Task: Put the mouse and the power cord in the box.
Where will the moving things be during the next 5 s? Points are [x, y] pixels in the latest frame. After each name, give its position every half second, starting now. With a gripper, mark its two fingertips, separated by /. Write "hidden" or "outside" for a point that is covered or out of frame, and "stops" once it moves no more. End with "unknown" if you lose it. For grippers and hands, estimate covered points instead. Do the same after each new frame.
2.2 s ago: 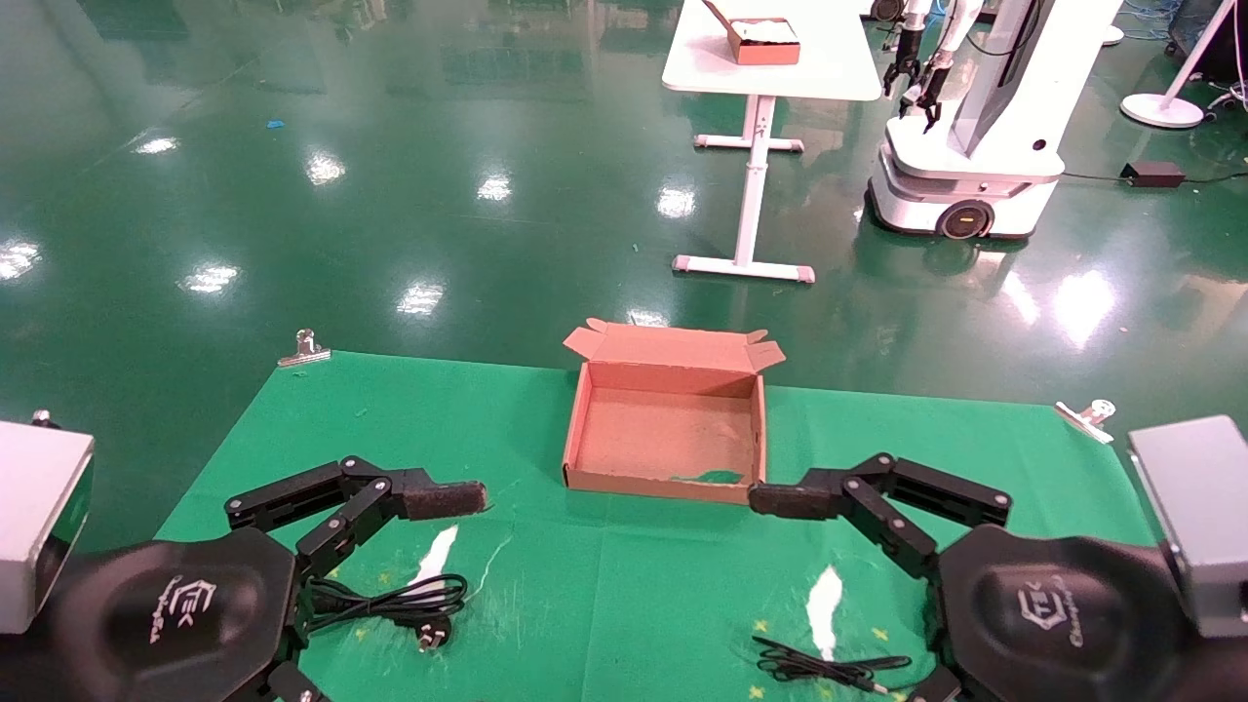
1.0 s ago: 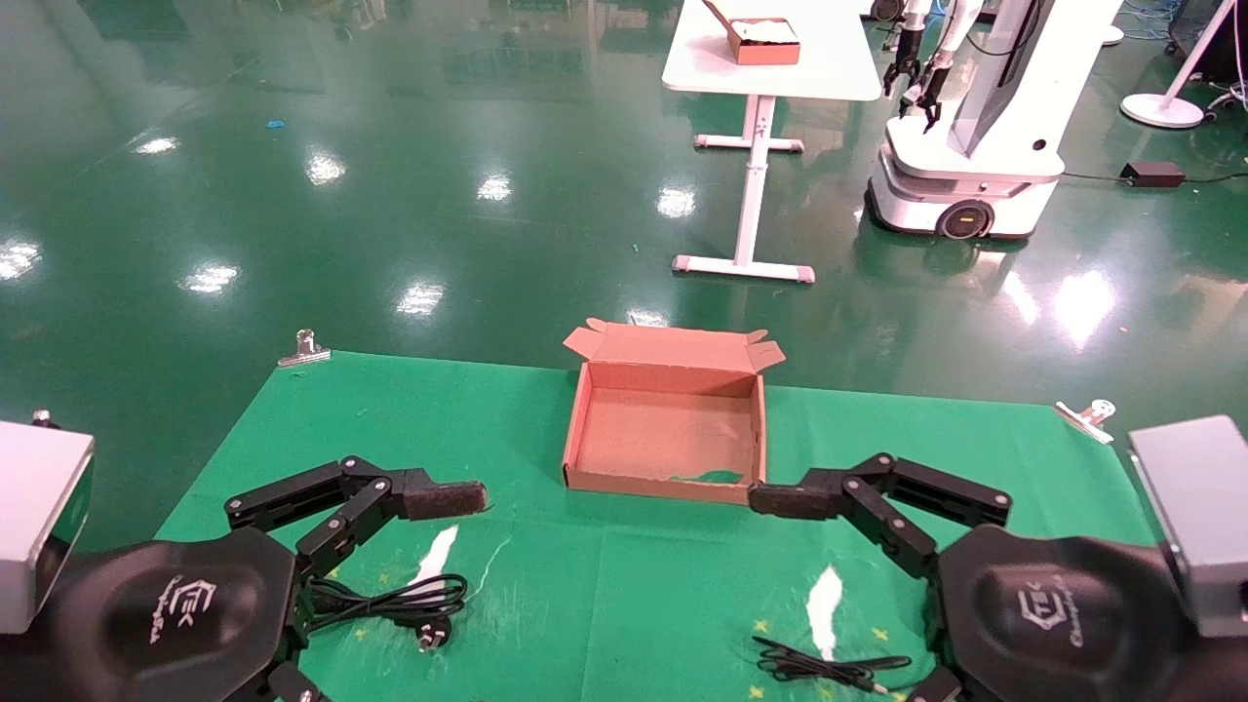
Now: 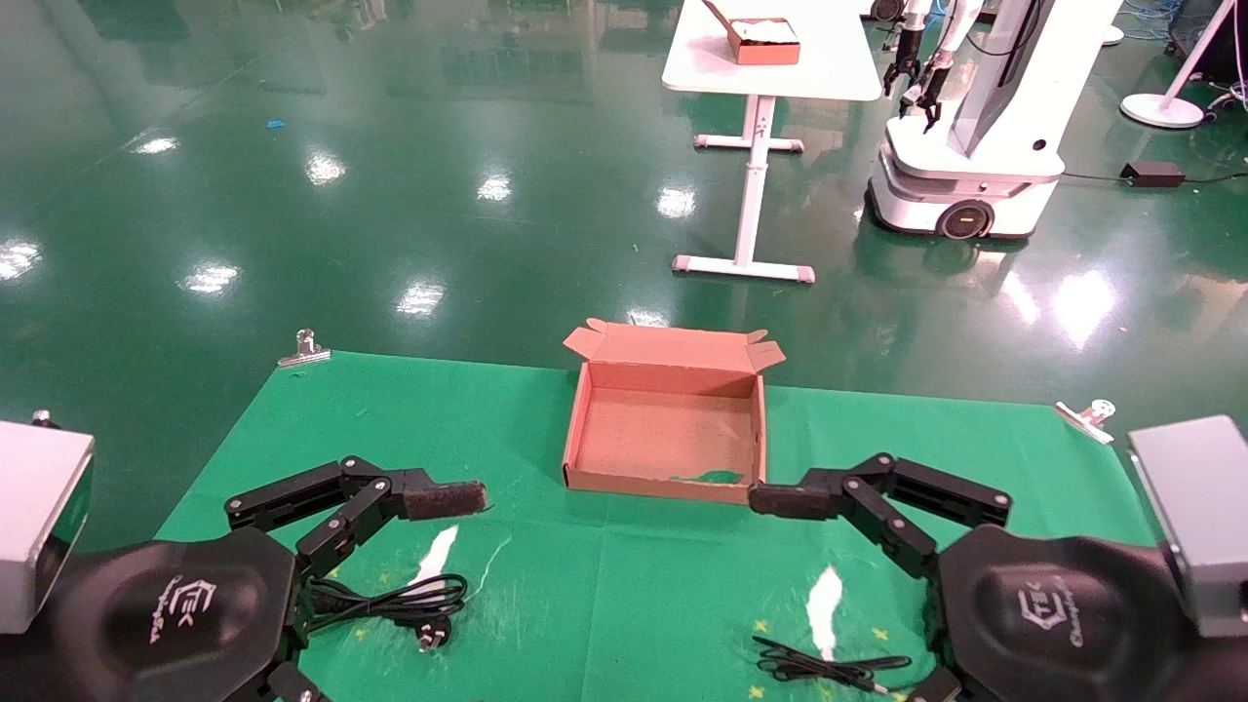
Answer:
robot's left gripper: [470, 698]/[469, 524] [470, 698]/[469, 524] [470, 698]/[469, 524] [470, 698]/[469, 524] [470, 698]/[469, 524] [470, 698]/[469, 524] outside/[491, 561] outside/[465, 613] [422, 689]/[436, 599] [394, 665]/[406, 584] [376, 653]/[391, 573]
robot's right gripper: [761, 668]/[771, 501] [761, 668]/[771, 501] [761, 668]/[771, 501] [761, 668]/[771, 501] [761, 668]/[771, 501] [761, 668]/[771, 501] [785, 669]/[793, 508] [851, 658]/[860, 545] [870, 682]/[871, 591] [882, 699]/[874, 611] [880, 697]/[867, 610]

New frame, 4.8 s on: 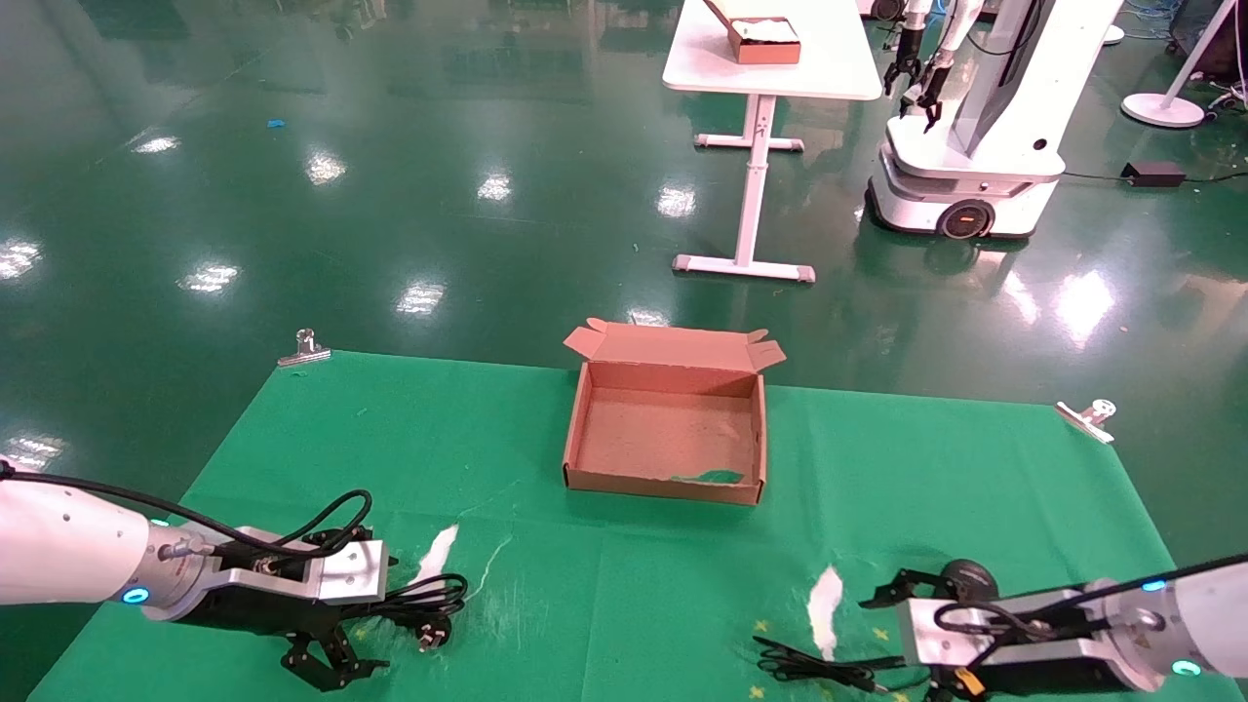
black wired mouse: [963, 587] [963, 587] [963, 587] [963, 587] [963, 587] [963, 587] [963, 587] [938, 546] [702, 367] [696, 392] [690, 417]
black bundled power cord: [382, 606] [382, 606] [382, 606] [382, 608] [382, 614] [382, 620] [378, 626] [464, 464] [591, 185] [599, 253] [606, 322]
robot's left gripper: [383, 653]/[396, 573] [369, 655]/[386, 575] [366, 655]/[383, 576] [369, 651]/[385, 579] [377, 638]/[387, 593] [383, 623]/[387, 608] [390, 612]/[392, 601] [494, 450]/[493, 439] [588, 241]/[584, 231] [579, 302]/[575, 293] [605, 326]/[602, 316]
robot's right gripper: [880, 697]/[869, 610] [879, 698]/[864, 611] [867, 695]/[852, 609] [864, 691]/[851, 613] [856, 677]/[848, 627] [850, 661]/[848, 643] [864, 624]/[863, 615] [884, 438]/[883, 429] [725, 298]/[724, 291] [696, 366]/[697, 360] [718, 351]/[721, 342]

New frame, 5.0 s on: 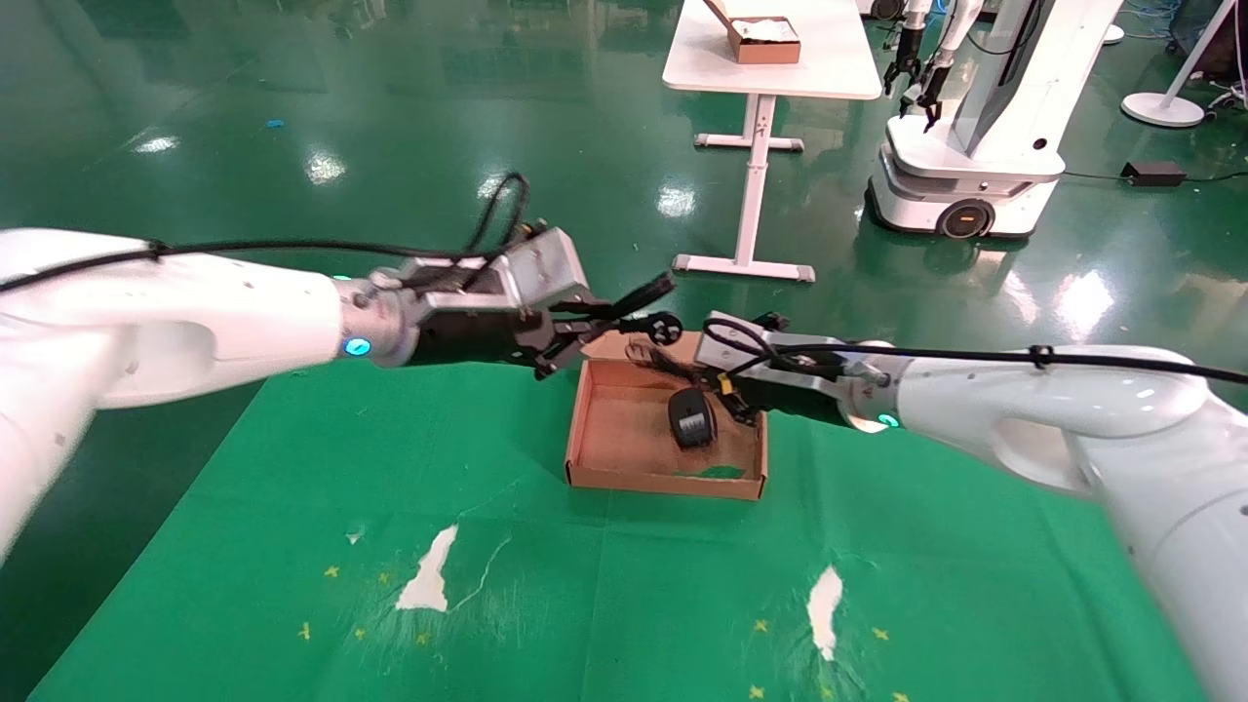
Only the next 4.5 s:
black bundled power cord: [606, 322] [649, 362] [691, 403] [721, 439] [697, 460] stops
robot's left gripper: [605, 326]/[602, 316] [684, 396]/[684, 385] [712, 427]/[715, 417] [718, 425]/[718, 414] [718, 444]/[716, 421] [717, 515]/[703, 460] [690, 555]/[661, 470] [611, 587]/[585, 476] [482, 684]/[478, 517] outside/[458, 530]
robot's right gripper: [718, 351]/[721, 342] [864, 253]/[870, 221] [974, 296]/[969, 221] [1037, 277]/[1026, 177] [1010, 285]/[1002, 185] [885, 345]/[890, 247] [803, 412]/[819, 311] [764, 502]/[785, 385] [760, 652]/[771, 491] [763, 689]/[771, 514]

